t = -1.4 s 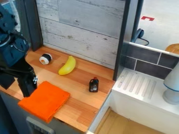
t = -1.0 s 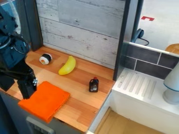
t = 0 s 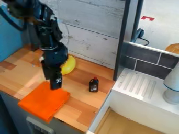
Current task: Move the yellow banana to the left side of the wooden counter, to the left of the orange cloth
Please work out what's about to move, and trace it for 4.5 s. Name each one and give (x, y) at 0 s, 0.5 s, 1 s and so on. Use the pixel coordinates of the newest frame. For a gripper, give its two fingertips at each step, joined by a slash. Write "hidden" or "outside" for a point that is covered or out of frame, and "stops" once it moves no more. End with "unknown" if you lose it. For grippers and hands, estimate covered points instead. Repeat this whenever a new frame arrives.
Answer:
yellow banana: (68, 67) (68, 67) (68, 67) (68, 67) (55, 70) (37, 73) (20, 77) (18, 76) (15, 74) (12, 72)
black robot gripper: (55, 89)/(48, 79) (62, 83)/(52, 75) (68, 77)/(57, 70) (74, 71)/(61, 66) (61, 74)/(48, 69) (43, 79)/(31, 74) (25, 84)/(13, 78) (23, 75)/(11, 69) (21, 65)/(9, 59) (20, 56)/(7, 50)

